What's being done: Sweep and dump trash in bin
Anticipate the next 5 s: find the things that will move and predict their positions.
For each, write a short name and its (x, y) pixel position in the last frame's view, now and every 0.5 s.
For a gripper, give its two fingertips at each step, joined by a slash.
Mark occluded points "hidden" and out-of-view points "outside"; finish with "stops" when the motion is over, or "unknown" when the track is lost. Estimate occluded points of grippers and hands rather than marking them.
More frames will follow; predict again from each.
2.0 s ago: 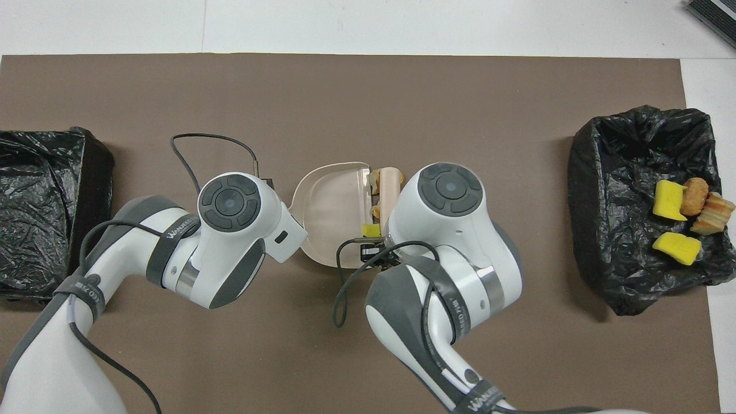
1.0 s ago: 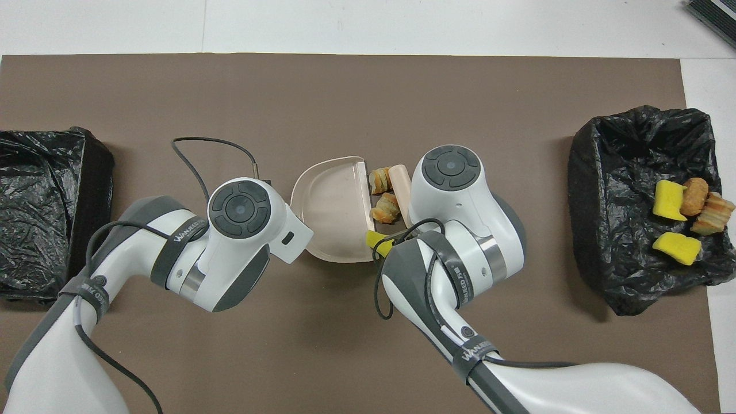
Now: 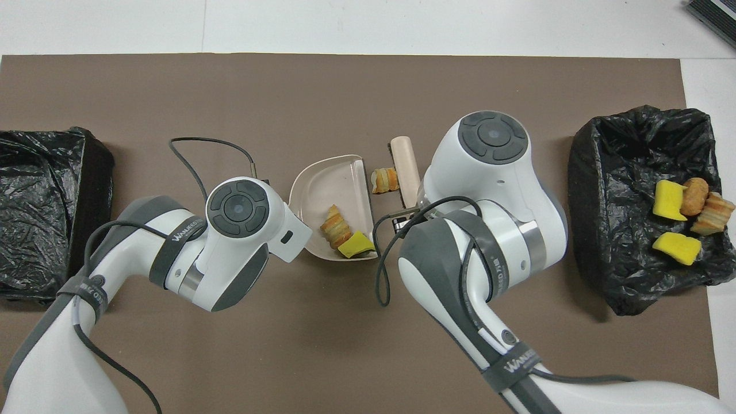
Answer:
beige dustpan: (322, 210) (322, 210) (321, 209) (321, 208) (321, 208) (320, 208) (314, 206) (288, 193) (187, 161) (74, 159) (0, 163)
beige hand brush: (417, 210) (422, 209) (387, 211) (389, 192) (404, 195) (394, 210) (378, 215) (415, 210) (398, 234) (374, 269) (360, 304)
striped toy croissant: (386, 181) (387, 180) (388, 178) (383, 178) (380, 178) (359, 181) (319, 183) (292, 171) (196, 138) (85, 136) hidden
striped toy croissant: (336, 227) (336, 225) (335, 223) (335, 223) (335, 223) (334, 224) (327, 223) (300, 210) (206, 181) (101, 181) (0, 187)
yellow sponge wedge: (355, 244) (356, 242) (355, 241) (354, 241) (355, 240) (354, 241) (347, 238) (324, 225) (234, 196) (134, 193) (27, 195)
robot's left gripper: (270, 223)/(268, 209) (270, 223)/(268, 209) (270, 223)/(267, 209) (269, 223)/(266, 209) (269, 223)/(266, 209) (268, 223)/(266, 209) (266, 222)/(264, 208) (232, 208)/(229, 194) (128, 183)/(122, 168) (7, 192)/outside outside
robot's right gripper: (429, 233)/(417, 236) (447, 224)/(436, 227) (394, 237)/(384, 239) (394, 213)/(382, 214) (441, 210)/(430, 212) (405, 225)/(395, 229) (379, 232)/(369, 235) (432, 231)/(421, 234) (409, 260)/(397, 261) (387, 298)/(374, 299) (369, 332)/(357, 333)

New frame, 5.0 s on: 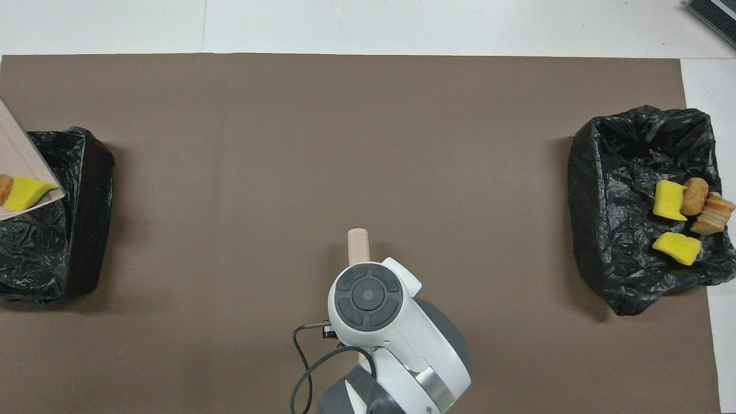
beige dustpan: (0, 163) hidden hidden hidden (44, 166) (151, 140) (253, 136) (313, 137) (327, 144) (337, 155) (337, 155)
beige hand brush: (361, 304) (346, 316) (346, 328) stops
striped toy croissant: (0, 187) hidden (6, 230) (15, 220) (25, 211) (25, 210) hidden (25, 210) stops
yellow sponge wedge: (28, 193) (13, 222) (33, 251) stops
robot's left gripper: outside outside outside outside outside (103, 185)/(91, 172) (234, 188)/(220, 182) (305, 181)/(289, 179) (334, 182)/(320, 181) (344, 189)/(327, 188) (313, 169)/(266, 163)
robot's right gripper: (370, 330)/(358, 331) (350, 344)/(338, 344) (352, 353)/(340, 354) (353, 348)/(340, 350) (373, 334)/(326, 337) (409, 285)/(355, 286) (523, 213)/(469, 216) (646, 173)/(587, 187) (715, 197)/(652, 205) (717, 207)/(654, 214) (717, 209)/(654, 216)

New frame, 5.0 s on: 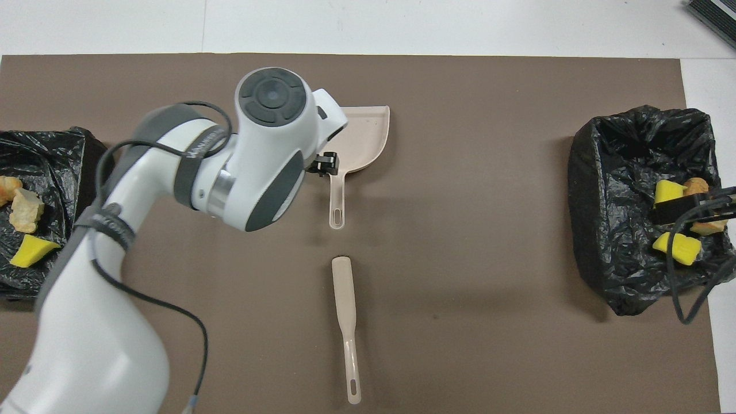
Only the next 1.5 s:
robot's left gripper: (319, 170)/(273, 164) (197, 175)/(138, 162) (79, 195)/(5, 182) (60, 178)/outside

